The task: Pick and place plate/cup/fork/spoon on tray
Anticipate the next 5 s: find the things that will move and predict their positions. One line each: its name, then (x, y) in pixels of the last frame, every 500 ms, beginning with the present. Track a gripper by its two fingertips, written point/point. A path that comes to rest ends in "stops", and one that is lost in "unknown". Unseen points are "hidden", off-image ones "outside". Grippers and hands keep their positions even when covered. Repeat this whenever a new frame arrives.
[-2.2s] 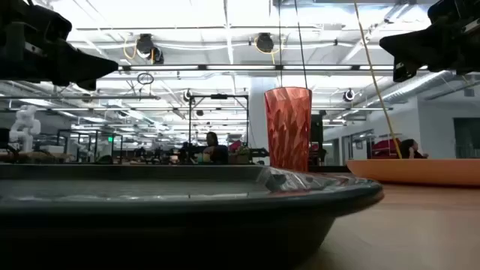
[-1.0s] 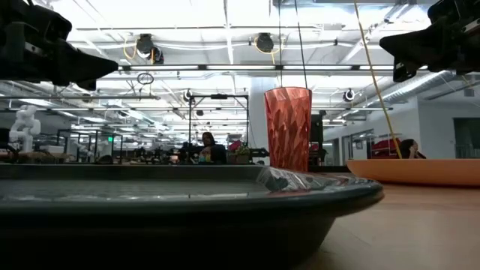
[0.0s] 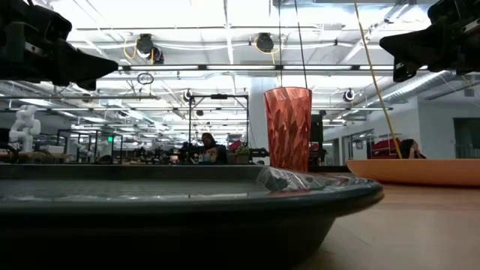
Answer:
robot's left gripper: (118, 65)/(117, 64) (118, 65)/(117, 64) (118, 65)/(117, 64) (118, 65)/(117, 64) (118, 65)/(117, 64) (118, 65)/(117, 64) (119, 65)/(117, 64) (119, 58)/(117, 57) (119, 52)/(117, 51) stops
robot's right gripper: (382, 39)/(382, 39) (382, 39)/(382, 39) (382, 39)/(382, 39) (382, 39)/(382, 39) (382, 39)/(382, 39) (383, 24)/(383, 24) outside outside outside (280, 31)/(280, 31) (281, 67)/(281, 70)

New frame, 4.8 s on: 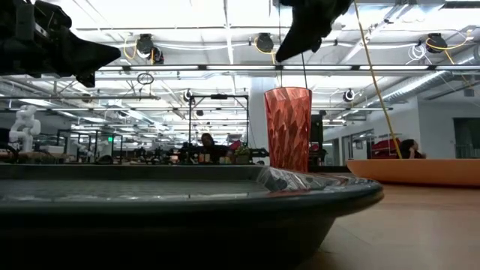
red translucent cup: (288, 130) (288, 130) (289, 130) (288, 126) (272, 104) (260, 71) (257, 58) (258, 55) (263, 56) (262, 59) (269, 63)
robot's left gripper: (120, 52)/(119, 50) (120, 52)/(119, 50) (120, 52)/(119, 51) (120, 52)/(119, 50) (124, 46)/(123, 44) (146, 47)/(146, 45) (181, 5)/(180, 2) outside outside outside outside
robot's right gripper: (276, 56)/(277, 58) (286, 76)/(286, 79) (286, 93)/(285, 94) (286, 91)/(286, 91) (272, 58)/(272, 58) (269, 20)/(269, 20) (273, 1)/(273, 1) outside outside outside outside

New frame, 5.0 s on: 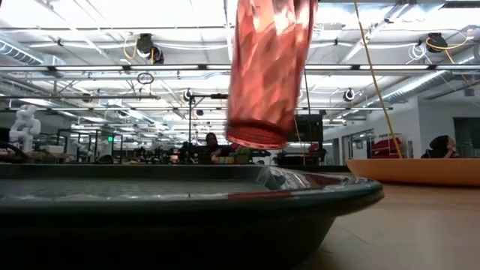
red translucent cup: (269, 63) (272, 63) (189, 45) (114, 51) (45, 71) (35, 90) (25, 110) hidden hidden hidden hidden
robot's left gripper: outside (249, 4)/(248, 4) outside outside (51, 27)/(50, 26) (43, 68)/(43, 68) (37, 61)/(36, 60) (8, 55)/(7, 55) outside outside outside

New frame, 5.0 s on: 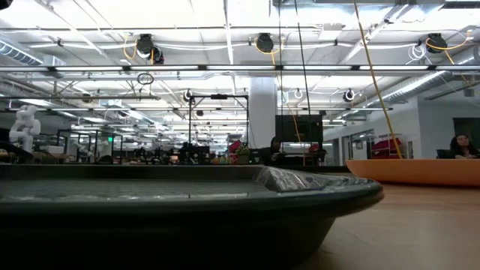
orange plate: (429, 172) (429, 172) (429, 172) (429, 172) (429, 172) (429, 172) (429, 172) (429, 171) (429, 169) (417, 137) (336, 83)
robot's left gripper: outside outside outside outside outside outside (216, 5)/outside (222, 23)/(218, 15) (237, 26)/(234, 19) (243, 17)/(237, 3) outside
robot's right gripper: outside outside outside outside/(399, 16) outside/(452, 27) outside/(472, 87) outside outside outside (477, 116)/(477, 116) (386, 51)/(386, 51)

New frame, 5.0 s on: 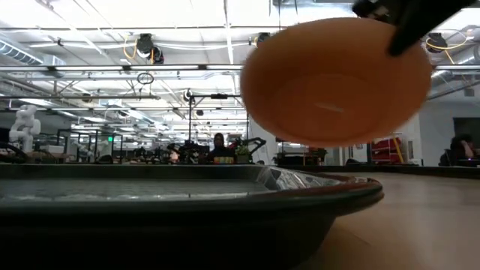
orange plate: (336, 83) (279, 59) (247, 44) (219, 48) (139, 62) (108, 67) (79, 81) (67, 96) (75, 137) (79, 170) (69, 170)
robot's left gripper: outside outside (232, 1)/outside outside outside outside outside (39, 37)/(21, 26) (33, 35)/(6, 18) (64, 34)/(44, 18) outside
robot's right gripper: (386, 51)/(386, 51) (325, 28)/(325, 28) (309, 17)/(309, 17) (306, 11)/(303, 11) outside outside outside outside outside outside (245, 81)/(241, 83)

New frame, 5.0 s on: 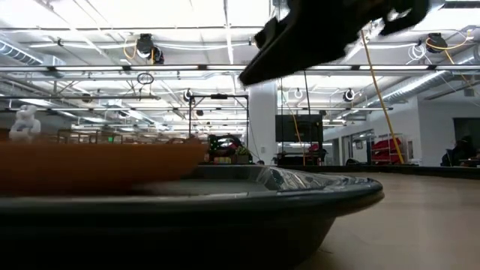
orange plate: (69, 170) (75, 173) (67, 172) (59, 171) (53, 171) stops
robot's left gripper: outside outside outside outside outside outside outside outside outside (64, 15)/(50, 10) outside
robot's right gripper: (245, 81)/(241, 83) (233, 158)/(233, 157) (217, 164)/(217, 164) (180, 188)/(180, 188) (192, 181)/(192, 181) (264, 121)/(264, 121) (327, 79)/(330, 88) outside outside/(316, 29) (297, 38)/(317, 76) outside

